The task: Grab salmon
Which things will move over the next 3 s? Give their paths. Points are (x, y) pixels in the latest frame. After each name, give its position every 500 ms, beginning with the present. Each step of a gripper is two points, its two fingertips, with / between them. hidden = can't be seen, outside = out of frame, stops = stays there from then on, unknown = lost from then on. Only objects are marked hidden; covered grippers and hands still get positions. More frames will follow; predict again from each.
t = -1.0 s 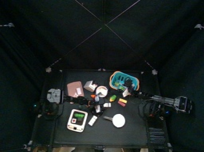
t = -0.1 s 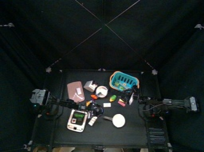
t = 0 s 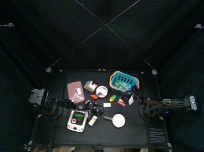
robot's left gripper: (100, 106)/(99, 114) (94, 110)/(93, 117) (91, 110)/(90, 117) stops
robot's right gripper: (120, 98)/(123, 93) (119, 104)/(124, 100) (121, 106)/(126, 102) (120, 106)/(125, 102) stops

